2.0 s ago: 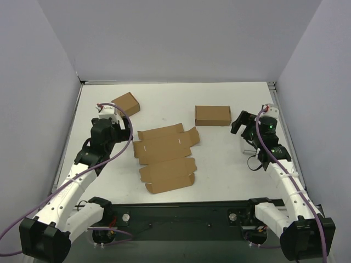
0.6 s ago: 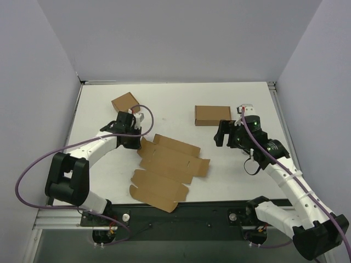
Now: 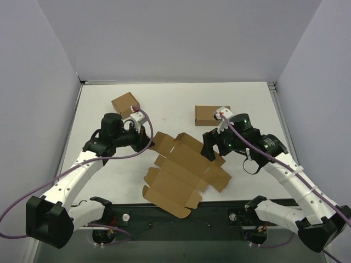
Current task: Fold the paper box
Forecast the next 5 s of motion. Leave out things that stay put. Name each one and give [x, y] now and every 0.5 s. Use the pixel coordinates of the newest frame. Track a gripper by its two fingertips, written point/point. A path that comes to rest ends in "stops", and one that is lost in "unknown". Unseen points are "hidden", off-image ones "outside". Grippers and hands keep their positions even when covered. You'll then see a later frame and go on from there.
robot's left gripper: [155, 143]/[155, 143] [155, 145]/[155, 145] [155, 145]/[155, 145] [147, 136]/[154, 143] [160, 150]/[168, 160] [163, 148]/[171, 155] [164, 152]/[172, 159] [165, 151]/[173, 158] [170, 154]/[174, 157] [173, 157]/[174, 158] [172, 158]/[172, 158]
robot's right gripper: [202, 152]/[215, 143] [196, 154]/[207, 143] [196, 153]/[204, 145] [198, 150]/[198, 150] [199, 152]/[199, 152] [199, 154]/[199, 154] [198, 153]/[198, 153] [197, 154]/[197, 154] [197, 154]/[197, 154] [199, 154]/[199, 154] [197, 154]/[200, 153]

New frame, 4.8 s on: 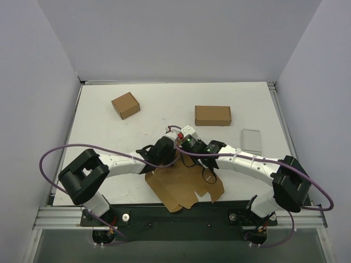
brown cardboard box blank: [183, 174] [184, 170] [181, 167] [183, 165] [184, 166] [181, 169] [178, 169] [175, 172] [175, 173] stops
robot's left gripper: [173, 158]/[174, 158] [165, 160]/[165, 160] [159, 158]/[159, 158] [161, 157]/[161, 157] [163, 158]/[163, 158] [161, 159]/[164, 159] [154, 142]/[166, 146] [160, 139]/[172, 145] [161, 139]/[172, 145] [166, 140]/[168, 142] [168, 144]/[168, 144]
robot's right gripper: [199, 155]/[199, 155] [195, 148]/[209, 144] [191, 141]/[206, 143] [189, 139]/[202, 132] [190, 139]/[193, 136] [190, 144]/[190, 144] [190, 145]/[190, 145] [187, 147]/[187, 147] [187, 148]/[187, 148] stops

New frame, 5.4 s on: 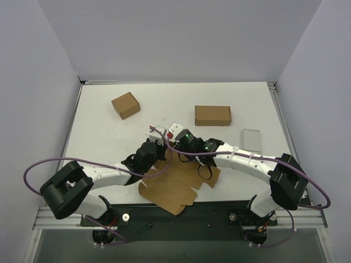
brown cardboard box blank: [177, 178] [174, 175] [173, 174] [175, 174] [180, 168] [184, 163] [186, 163] [188, 163] [190, 164] [192, 165] [192, 167]
robot's left gripper: [167, 145]/[167, 145] [156, 145]/[156, 145] [156, 147]/[156, 147] [157, 148]/[157, 148] [153, 146]/[165, 151] [134, 146]/[147, 147] [135, 159]/[146, 159] [153, 158]/[161, 160] [158, 161]/[166, 164] [160, 163]/[167, 167] [163, 165]/[170, 169]
robot's right gripper: [186, 150]/[188, 148] [186, 146]/[200, 144] [172, 149]/[181, 156] [178, 143]/[182, 152] [178, 144]/[178, 144] [179, 144]/[179, 144] [180, 144]/[180, 144] [180, 144]/[180, 144] [181, 144]/[181, 144] [184, 147]/[184, 147] [186, 150]/[186, 150]

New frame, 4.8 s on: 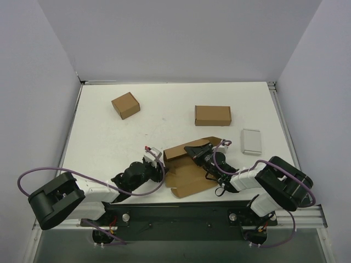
brown cardboard box blank: [192, 167] [192, 167] [192, 168] [193, 167] [190, 167] [187, 168] [179, 173] [174, 176] stops
robot's left gripper: [162, 164]/[169, 169] [166, 167]/[172, 171] [165, 162]/[171, 165] [167, 158]/[173, 161] [166, 155]/[169, 156] [165, 153]/[168, 153] [160, 155]/[162, 156] [156, 158]/[157, 159] stops
robot's right gripper: [185, 148]/[185, 148] [186, 150]/[187, 150] [187, 151]/[187, 151] [188, 150]/[188, 150] [188, 150]/[188, 150] [188, 152]/[192, 157] [206, 153]/[218, 155] [205, 169]/[218, 168] [206, 170]/[206, 170] [203, 170]/[203, 170] [197, 171]/[209, 169]

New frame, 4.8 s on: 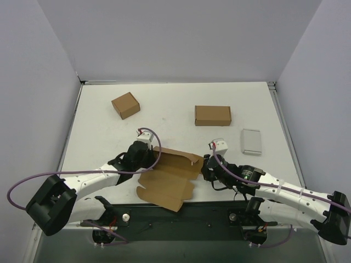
brown cardboard box blank: [171, 176] [172, 177] [173, 178] [174, 178] [176, 178] [177, 178] [178, 179] [181, 179] stops
robot's left gripper: [153, 159]/[155, 159] [151, 159]/[152, 159] [150, 160]/[152, 160] [151, 161]/[153, 161] [152, 162]/[154, 162] [153, 163]/[155, 164] [154, 165]/[156, 165] [152, 167]/[162, 168] [158, 167]/[173, 173] [154, 155]/[168, 157] [154, 152]/[167, 151]
robot's right gripper: [202, 170]/[203, 170] [195, 165]/[209, 164] [187, 158]/[199, 161] [183, 157]/[194, 161] [189, 152]/[199, 156] [183, 155]/[191, 159] [184, 156]/[188, 159] [187, 154]/[188, 156] [189, 153]/[190, 155] [193, 150]/[198, 157] [198, 152]/[204, 159]

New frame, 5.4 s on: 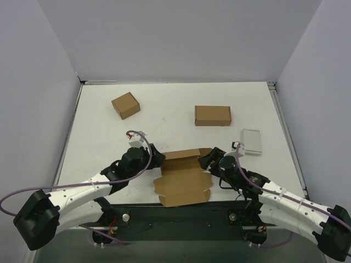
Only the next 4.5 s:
robot's right gripper: [199, 160]/[209, 164] [199, 165]/[211, 168] [197, 166]/[208, 168] [198, 165]/[202, 166] [193, 166]/[197, 165] [187, 166]/[190, 165] [183, 168]/[193, 166] [202, 152]/[216, 152] [212, 152]/[222, 159] [205, 156]/[212, 162]

